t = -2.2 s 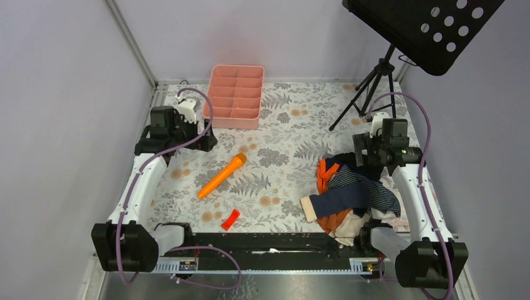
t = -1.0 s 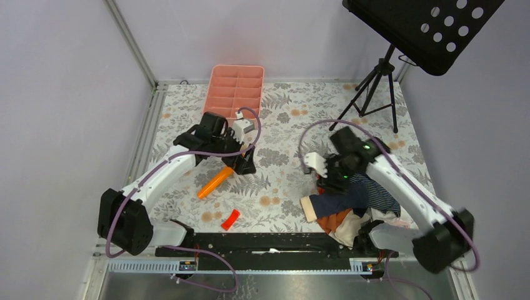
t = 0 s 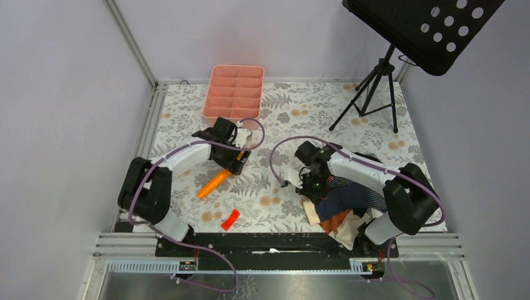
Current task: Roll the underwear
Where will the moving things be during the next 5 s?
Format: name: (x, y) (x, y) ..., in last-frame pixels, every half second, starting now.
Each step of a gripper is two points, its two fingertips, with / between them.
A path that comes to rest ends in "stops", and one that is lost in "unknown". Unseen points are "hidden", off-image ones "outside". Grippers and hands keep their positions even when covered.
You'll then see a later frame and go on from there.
navy underwear with cream waistband: (336, 201) (336, 201) (335, 201) (332, 197) (328, 192) (324, 186) (320, 181) (315, 176) (311, 171) (307, 166) (273, 179)
orange toy microphone: (222, 176) (211, 178) (201, 180) (196, 181) (193, 182) (190, 182) (187, 183) (184, 183) (181, 184) (178, 185) (177, 187)
robot's left gripper: (226, 163)/(240, 173) (225, 168)/(229, 171) (204, 169)/(210, 172) (195, 169)/(210, 173) (191, 153)/(211, 158) (195, 149)/(214, 148) (217, 170)/(232, 174) (234, 186)/(244, 193) (229, 184)/(235, 188) (173, 180)/(189, 182) (162, 168)/(186, 171)
robot's right gripper: (314, 203)/(314, 203) (301, 172)/(301, 172) (307, 203)/(309, 191) (314, 207)/(315, 196) (317, 205)/(317, 193) (309, 181)/(309, 181) (283, 141)/(283, 141) (314, 121)/(314, 121) (314, 131)/(314, 131) (307, 144)/(307, 144) (274, 158)/(281, 156)

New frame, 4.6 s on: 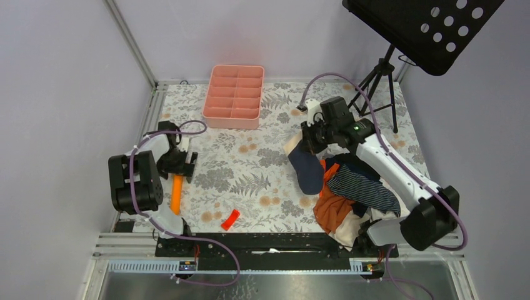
navy underwear with cream waistband: (306, 164) (260, 185) (259, 186) (256, 180) (253, 174) (252, 171) (262, 178) (263, 178) (267, 174) (278, 170) (285, 169)
robot's left gripper: (167, 179)/(189, 182) (164, 161)/(188, 163) (187, 152)/(208, 149) (174, 160)/(194, 151) (176, 159)/(195, 150) (190, 153)/(210, 149) (209, 163)/(226, 162) (200, 162)/(218, 160) (200, 164)/(218, 162) (220, 158)/(235, 157) (256, 153)/(266, 154)
robot's right gripper: (300, 149)/(300, 149) (287, 152)/(300, 151) (265, 181)/(267, 176) (252, 203)/(253, 193) (236, 182)/(236, 182) (280, 159)/(284, 156) (275, 151)/(282, 146) (268, 149)/(272, 144) (273, 146)/(273, 146) (305, 145)/(305, 145) (308, 147)/(308, 147)

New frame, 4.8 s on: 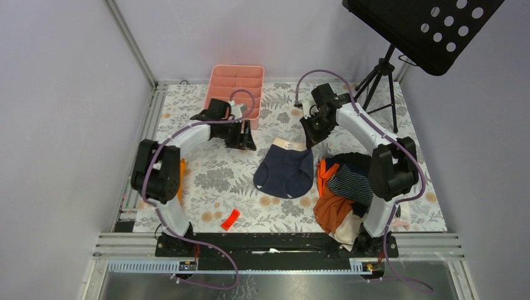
navy underwear with cream waistband: (285, 168) (285, 171) (285, 173) (285, 175) (285, 176) (285, 176) (284, 175) (277, 149) (269, 152) (266, 165) (267, 169)
robot's left gripper: (246, 148)/(256, 149) (268, 159)/(272, 159) (252, 144)/(255, 144) (248, 144)/(264, 150) (254, 155)/(260, 157) (261, 160)/(266, 161) (266, 162)/(266, 162) (248, 132)/(248, 132) (228, 125)/(228, 126) (225, 144)/(226, 145) (226, 139)/(238, 146)
robot's right gripper: (308, 147)/(308, 147) (306, 147)/(306, 147) (291, 146)/(291, 146) (313, 161)/(313, 161) (316, 167)/(316, 167) (316, 167)/(316, 167) (316, 167)/(316, 167) (309, 138)/(309, 138) (304, 130)/(304, 130) (301, 159)/(301, 159) (297, 135)/(307, 134)

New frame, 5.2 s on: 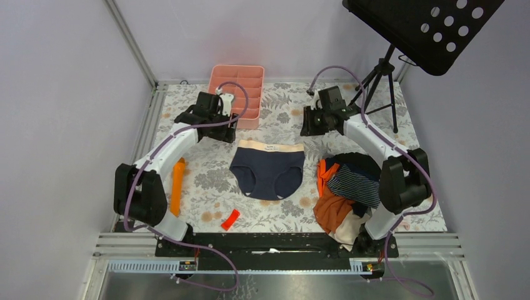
navy underwear with cream waistband: (267, 169) (267, 169) (269, 169) (270, 169) (270, 169) (270, 169) (270, 169) (259, 170) (253, 170) stops
robot's left gripper: (220, 134)/(234, 138) (224, 147)/(234, 144) (226, 154)/(235, 150) (230, 144)/(237, 142) (239, 142)/(245, 141) (242, 142)/(246, 142) (245, 142)/(245, 142) (229, 150)/(229, 150) (221, 153)/(222, 153) (216, 152)/(216, 152) (216, 152)/(217, 152)
robot's right gripper: (301, 134)/(305, 134) (299, 158)/(299, 158) (308, 167)/(308, 167) (300, 153)/(306, 153) (306, 138)/(311, 136) (308, 142)/(313, 140) (309, 145)/(313, 143) (265, 173)/(266, 170) (222, 183)/(222, 179) (212, 181)/(213, 174) (213, 183)/(215, 174)

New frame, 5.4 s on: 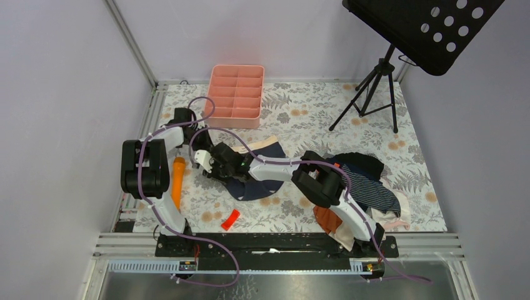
navy underwear with cream waistband: (253, 170) (252, 170) (252, 171) (252, 172) (255, 172) (258, 172) (261, 170) (263, 168) (265, 163) stops
robot's left gripper: (217, 152)/(217, 152) (214, 146)/(214, 146) (224, 143)/(224, 143) (244, 136)/(245, 136) (254, 140)/(254, 140) (257, 138)/(257, 137) (256, 137)/(256, 137) (260, 137)/(260, 137) (262, 131)/(262, 131) (262, 130)/(263, 130) (270, 131)/(270, 131)
robot's right gripper: (213, 179)/(214, 175) (204, 174)/(204, 174) (208, 170)/(208, 170) (236, 163)/(236, 163) (256, 167)/(256, 167) (263, 166)/(263, 166) (263, 162)/(263, 162) (271, 161)/(271, 161) (271, 152)/(278, 150) (279, 152)/(285, 152) (281, 155)/(283, 155)

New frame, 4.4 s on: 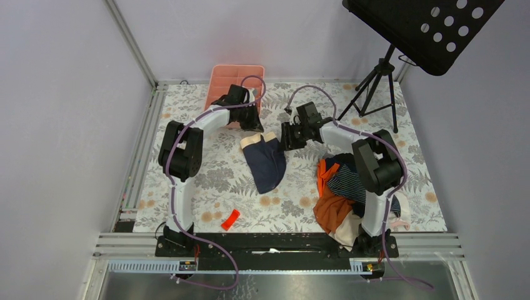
navy underwear with cream waistband: (264, 161) (265, 159) (267, 160) (267, 159) (267, 159) (268, 157) (269, 157) (272, 157) (276, 158) (279, 160) (280, 158)
robot's left gripper: (262, 130)/(263, 130) (267, 129)/(268, 129) (277, 134)/(277, 133) (278, 131)/(278, 131) (278, 131)/(278, 131) (279, 125)/(279, 125) (284, 129)/(284, 129) (290, 129)/(291, 129) (296, 130)/(296, 130) (303, 141)/(304, 141) (292, 123)/(303, 121)
robot's right gripper: (279, 150)/(285, 149) (281, 155)/(283, 155) (282, 158)/(285, 158) (278, 148)/(287, 146) (279, 155)/(282, 154) (278, 156)/(278, 156) (281, 158)/(281, 158) (284, 158)/(284, 158) (287, 160)/(287, 160) (293, 166)/(297, 167) (301, 155)/(310, 157)

